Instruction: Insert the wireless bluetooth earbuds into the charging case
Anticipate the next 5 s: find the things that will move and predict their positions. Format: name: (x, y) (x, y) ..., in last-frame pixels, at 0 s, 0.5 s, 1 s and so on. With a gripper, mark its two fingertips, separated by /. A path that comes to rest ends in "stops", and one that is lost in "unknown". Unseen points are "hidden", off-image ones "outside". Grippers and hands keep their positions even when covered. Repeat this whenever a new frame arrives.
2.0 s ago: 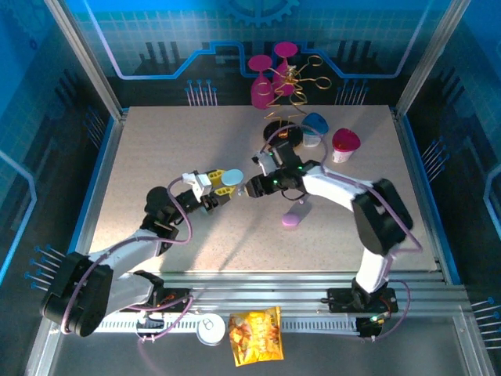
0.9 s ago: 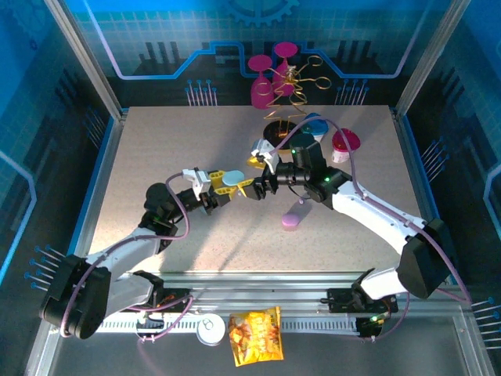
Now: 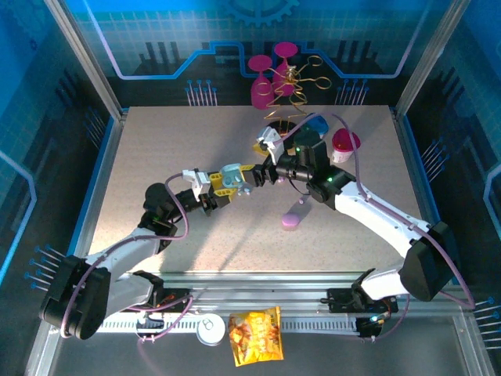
light blue charging case: (232, 177) (232, 172) (229, 158) (225, 157) (225, 159) (225, 159) (225, 160) (226, 160) (227, 160) stops
light blue earbud: (247, 191) (247, 191) (247, 191) (247, 191) (247, 191) hidden hidden hidden hidden hidden (237, 167)
robot's left gripper: (232, 178)/(236, 187) (230, 174)/(235, 183) (228, 161)/(233, 169) (225, 160)/(230, 168) (224, 163)/(229, 170) (224, 163)/(229, 170) (225, 163)/(230, 171) stops
robot's right gripper: (241, 168)/(253, 150) (249, 172)/(262, 153) (265, 178)/(280, 169) (252, 186)/(268, 180) (239, 185)/(251, 181) (239, 192)/(248, 189) (241, 194)/(246, 192) (244, 196)/(247, 195) (247, 196)/(249, 195) (258, 181)/(260, 179) (247, 171)/(249, 169)

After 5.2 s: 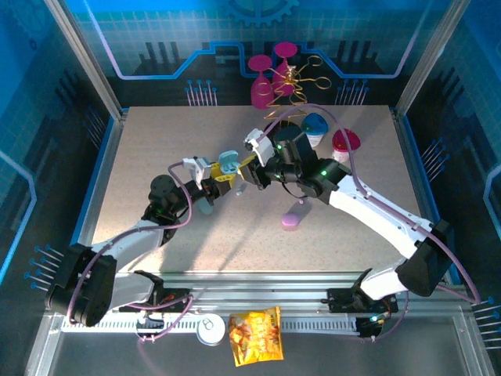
light blue earbud: (237, 167) (229, 168) (229, 170) stops
robot's right gripper: (241, 169)/(243, 166) (232, 167)/(234, 164) (232, 168)/(234, 165) (231, 172)/(234, 169) (230, 175)/(234, 169) (230, 175)/(237, 166) (233, 172)/(242, 161) (230, 171)/(236, 164) (227, 168)/(233, 163) (226, 169)/(231, 165) (226, 168)/(230, 166)

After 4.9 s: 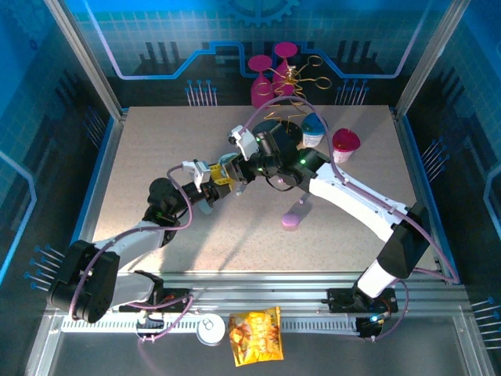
light blue charging case: (229, 165) (228, 162) (229, 166) (230, 170) (232, 174) (232, 173) (231, 172) (234, 173) (249, 175) (256, 177) (256, 177)
robot's left gripper: (229, 169)/(234, 176) (227, 166)/(232, 173) (227, 166)/(233, 173) (231, 174)/(236, 182) (230, 172)/(235, 181) (228, 168)/(234, 177) (231, 169)/(236, 179) (229, 164)/(241, 188) (224, 176)/(241, 200) (221, 179)/(239, 202) (235, 186)/(249, 211)
robot's right gripper: (226, 168)/(230, 166) (227, 170)/(231, 167) (231, 170)/(242, 161) (231, 155)/(243, 147) (239, 175)/(251, 165) (239, 171)/(251, 172) (235, 173)/(237, 174) (240, 175)/(241, 176) (258, 173)/(262, 174) (253, 177)/(260, 178) (271, 180)/(290, 181)

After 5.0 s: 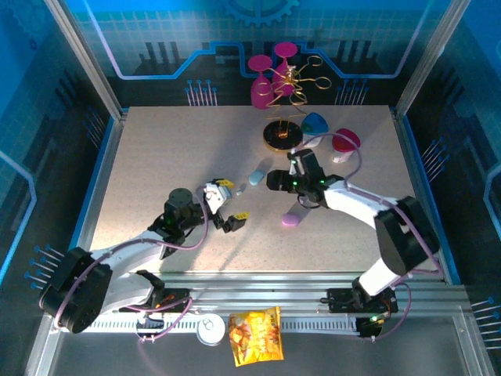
purple charging case: (290, 220) (290, 220) (285, 226) (282, 227) (281, 228) (282, 229) (280, 227) (283, 202) (287, 188) (285, 185) (282, 185)
robot's left gripper: (234, 186)/(249, 211) (244, 184)/(256, 210) (244, 183)/(256, 210) (245, 179)/(257, 206) (240, 179)/(253, 207) (240, 181)/(253, 209) (240, 182)/(253, 209) (248, 183)/(262, 208) (266, 193)/(280, 218) (271, 190)/(283, 207) (277, 184)/(287, 197)
robot's right gripper: (271, 180)/(289, 181) (278, 204)/(297, 204) (270, 224)/(289, 222) (276, 223)/(296, 219) (273, 223)/(287, 218) (275, 225)/(286, 221) (275, 224)/(284, 221) (280, 197)/(288, 196) (288, 186)/(295, 186) (287, 182)/(292, 183) (285, 182)/(290, 183)

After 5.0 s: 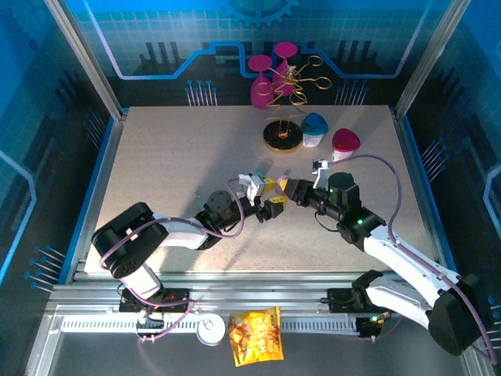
purple charging case: (282, 185) (277, 180) (269, 179) (263, 185) (262, 188) (265, 181) (279, 173) (282, 178) (278, 178) stops
robot's left gripper: (277, 184)/(287, 197) (280, 185)/(284, 190) (259, 176)/(261, 180) (261, 187)/(259, 191) (260, 190)/(259, 194) (259, 181)/(256, 197) (256, 171)/(268, 201) (264, 172)/(276, 198) (269, 172)/(278, 192) (271, 173)/(278, 189) (271, 172)/(278, 188)
robot's right gripper: (284, 182)/(290, 183) (283, 181)/(290, 182) (286, 182)/(295, 176) (275, 195)/(276, 188) (263, 190)/(263, 187) (266, 183)/(267, 181) (283, 173)/(284, 174) (285, 178)/(286, 181) (280, 178)/(280, 181) stops

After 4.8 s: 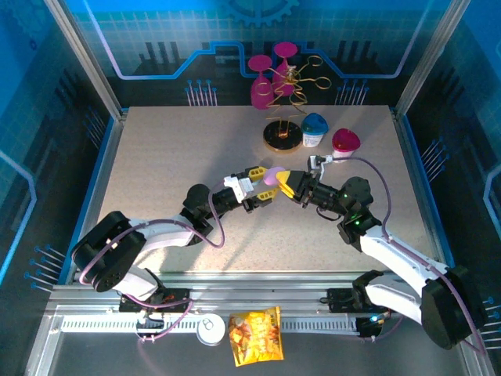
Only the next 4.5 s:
purple charging case: (275, 176) (275, 177) (275, 179) (276, 179) (276, 178) (274, 177) (269, 178) (266, 180) stops
robot's left gripper: (271, 172)/(278, 188) (272, 173)/(278, 187) (272, 172)/(278, 188) (272, 171)/(279, 188) (273, 174)/(278, 185) (274, 175)/(278, 186) (261, 169)/(265, 178) (265, 180)/(267, 189) (265, 183)/(266, 192) (265, 184)/(266, 194)
robot's right gripper: (278, 177)/(277, 179) (278, 179)/(277, 181) (278, 179)/(277, 181) (279, 179)/(278, 182) (279, 178)/(278, 181) (280, 177)/(278, 185) (288, 180)/(300, 176) (274, 187)/(290, 176) (275, 176)/(293, 166) (277, 174)/(295, 164)

